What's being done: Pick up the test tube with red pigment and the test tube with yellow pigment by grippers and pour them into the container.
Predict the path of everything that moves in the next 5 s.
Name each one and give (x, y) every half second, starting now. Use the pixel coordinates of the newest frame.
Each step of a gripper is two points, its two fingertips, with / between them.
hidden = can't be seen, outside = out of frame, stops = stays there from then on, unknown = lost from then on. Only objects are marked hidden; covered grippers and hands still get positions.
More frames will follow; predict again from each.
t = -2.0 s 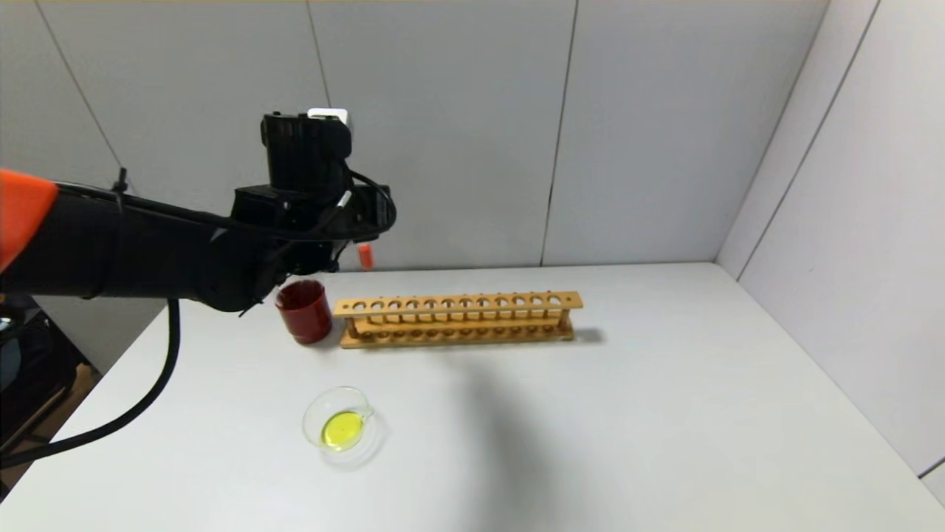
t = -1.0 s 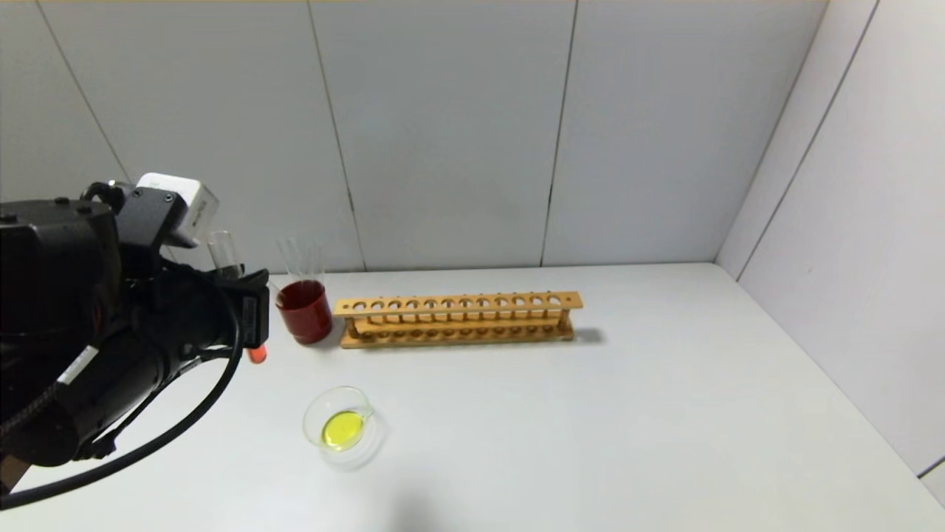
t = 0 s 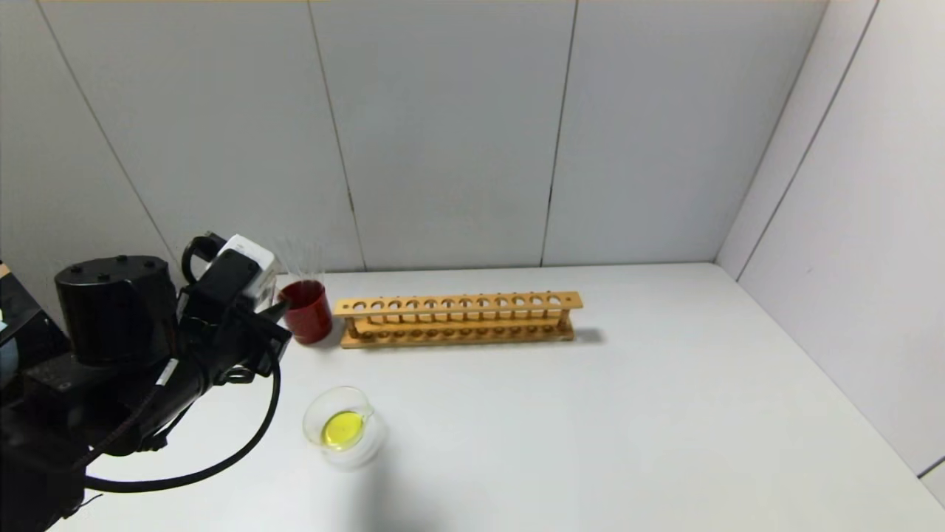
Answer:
test tube with red pigment: (255, 325) hidden hidden hidden hidden hidden hidden hidden hidden (310, 362) (312, 355)
robot's left gripper: (273, 300)/(285, 306) (295, 295)/(304, 304) (330, 298)/(338, 309) (335, 307)/(342, 318) (331, 324)/(336, 336) (318, 343)/(321, 354) (313, 347)/(314, 359) (317, 354)/(317, 366) (327, 359)/(326, 370) (335, 358)/(335, 370) (342, 357)/(341, 368)

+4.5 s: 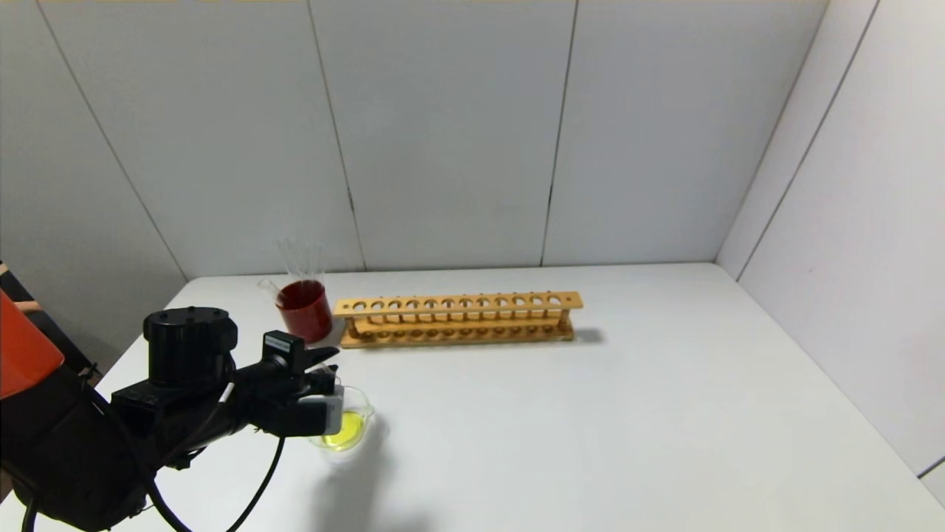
test tube with red pigment: (310, 362) (312, 355) (313, 349) (315, 344) (315, 342) (317, 340) (318, 337) (320, 335) (320, 330) (322, 325) (323, 319)
robot's left gripper: (335, 358)/(335, 369) (343, 358)/(341, 369) (338, 351)/(336, 362) (340, 344)/(338, 355) (340, 345)/(338, 354) (339, 344)/(337, 354) (340, 341)/(338, 351) (342, 340)/(340, 349) (342, 333)/(340, 342) (344, 327)/(341, 336) (345, 322)/(342, 330)

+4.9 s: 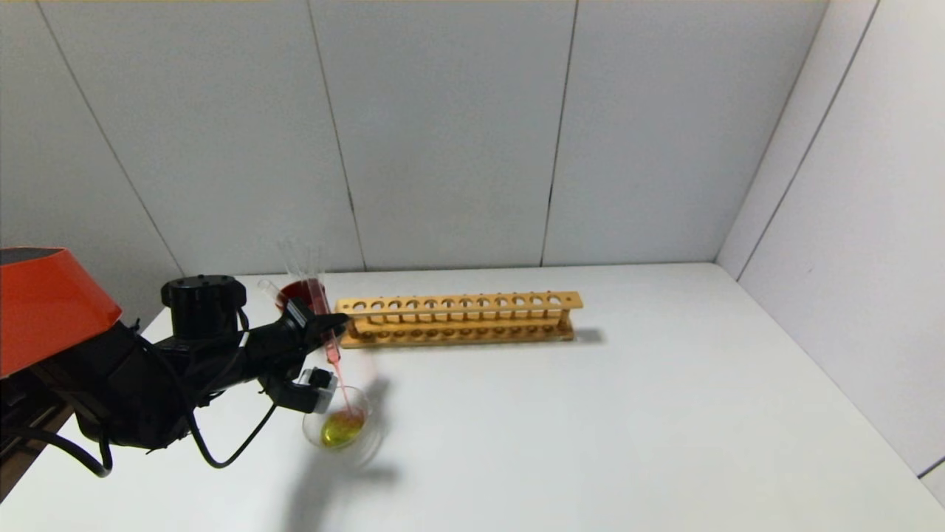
test tube with red pigment: (323, 321) (321, 315) (322, 311) (320, 307) (318, 300) (316, 294) (314, 287) (308, 277) (286, 248) (254, 201) (254, 200)
robot's left gripper: (346, 323)/(343, 331) (342, 318)/(339, 326) (343, 314)/(340, 322) (342, 310)/(339, 318) (341, 305)/(338, 312) (339, 301)/(336, 308) (338, 293)/(335, 299) (337, 288)/(333, 294) (310, 246)/(309, 255) (244, 188)/(252, 198) (223, 167)/(236, 174)

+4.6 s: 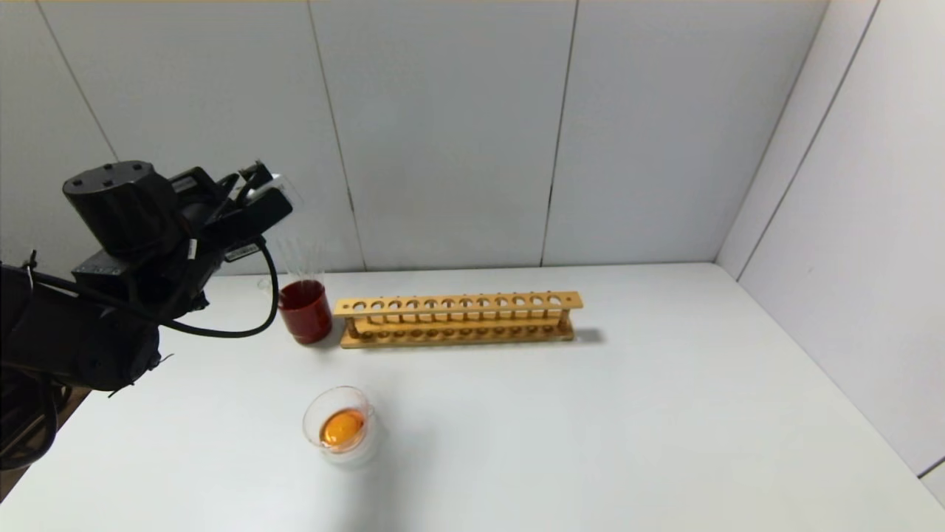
test tube with red pigment: (248, 192) (256, 202) (264, 212) (272, 225) (282, 243) (292, 261) (299, 273) (300, 277) (302, 280) stops
robot's left gripper: (241, 185)/(250, 195) (223, 164)/(236, 170) (248, 187)/(261, 186) (279, 211)/(291, 210) (303, 229)/(314, 231) (318, 246)/(328, 248) (318, 252)/(328, 255) (318, 248)/(327, 251) (317, 254)/(327, 257) (313, 257)/(325, 260) (293, 243)/(341, 256)

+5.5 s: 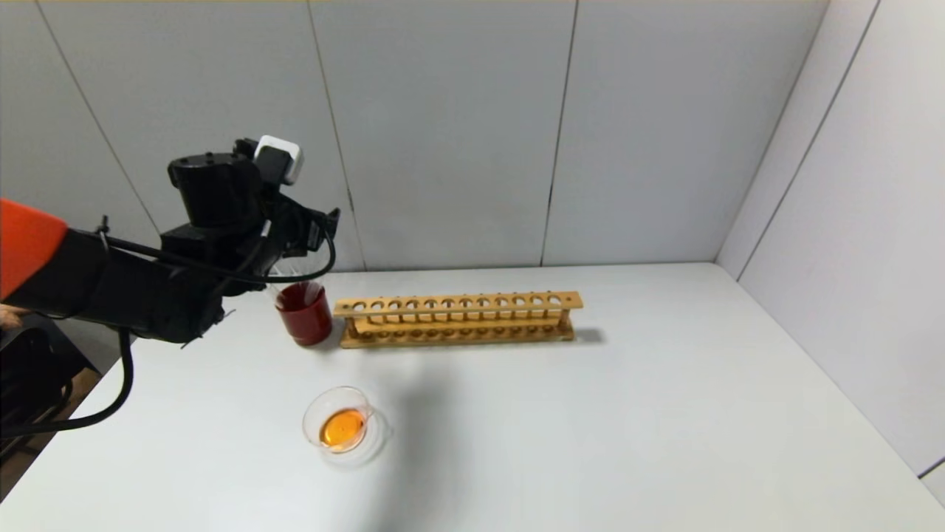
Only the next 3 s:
robot's left gripper: (270, 193)/(335, 210) (109, 132)/(219, 151) outside outside outside outside outside

